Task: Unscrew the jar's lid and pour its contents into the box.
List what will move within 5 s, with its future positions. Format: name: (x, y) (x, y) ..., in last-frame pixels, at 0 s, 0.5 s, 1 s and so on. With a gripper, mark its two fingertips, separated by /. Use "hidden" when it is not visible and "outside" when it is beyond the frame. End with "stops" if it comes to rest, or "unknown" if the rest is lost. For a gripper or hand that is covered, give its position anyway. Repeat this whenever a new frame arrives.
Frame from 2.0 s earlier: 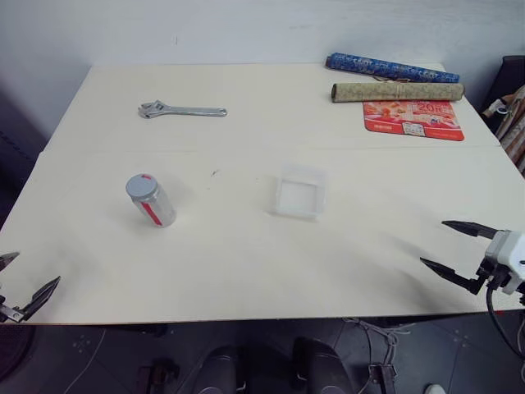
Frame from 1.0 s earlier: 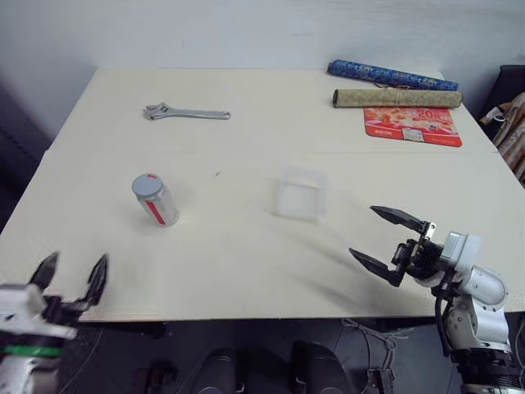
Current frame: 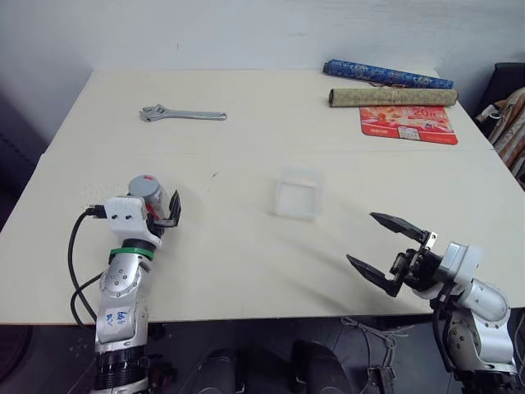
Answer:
silver metal jar: (153, 204) (168, 197) (226, 183) (267, 197) (270, 200) (271, 200) (269, 193) (271, 192) (271, 196) stops
grey lid with red mark: (144, 187) (160, 179) (219, 159) (266, 173) (271, 178) (272, 178) (270, 168) (272, 166) (273, 170) (269, 169) (273, 172)
left gripper: (136, 188)/(177, 190) (158, 180)/(186, 187) (233, 162)/(248, 188) (279, 176)/(285, 209) (283, 179)/(290, 212) (284, 178)/(293, 211) (280, 171)/(290, 204) (281, 170)/(291, 202) (285, 174)/(295, 205) (282, 173)/(292, 204) (286, 175)/(296, 207)
right gripper: (369, 213)/(346, 254) (354, 192)/(330, 234) (290, 145)/(273, 192) (258, 145)/(241, 190) (254, 151)/(243, 189) (254, 151)/(247, 189) (254, 137)/(247, 184) (251, 129)/(242, 181) (254, 128)/(247, 180) (290, 129)/(282, 175) (284, 134)/(283, 180)

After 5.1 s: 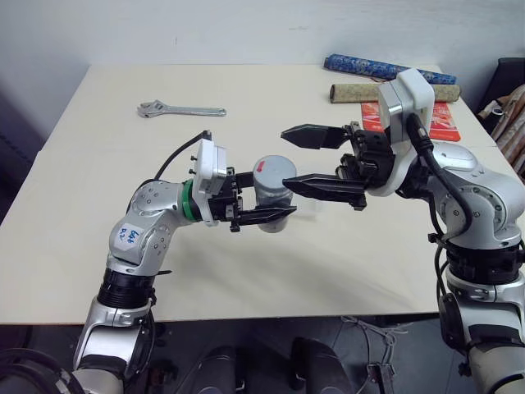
silver metal jar: (273, 197) (276, 199) (272, 196) (254, 182) (242, 154) (259, 129) (299, 129) (293, 136) (260, 141) (165, 168) (117, 208)
grey lid with red mark: (275, 172) (278, 175) (299, 170) (389, 170) (413, 227) (427, 234) (427, 234) (427, 233) (422, 230) (417, 228) (421, 230)
left gripper: (287, 176)/(297, 208) (289, 178)/(300, 210) (285, 175)/(295, 206) (267, 161)/(276, 191) (253, 135)/(264, 156) (270, 125)/(277, 144) (313, 127)/(323, 120) (305, 129)/(315, 127) (265, 124)/(277, 128) (160, 151)/(185, 160) (105, 201)/(136, 205)
right gripper: (281, 135)/(281, 181) (255, 148)/(253, 193) (275, 149)/(272, 180) (381, 150)/(366, 163) (427, 196)/(398, 213) (413, 189)/(386, 222) (420, 204)/(389, 231) (419, 204)/(387, 230) (408, 205)/(379, 234) (364, 211)/(347, 256) (346, 222)/(336, 271)

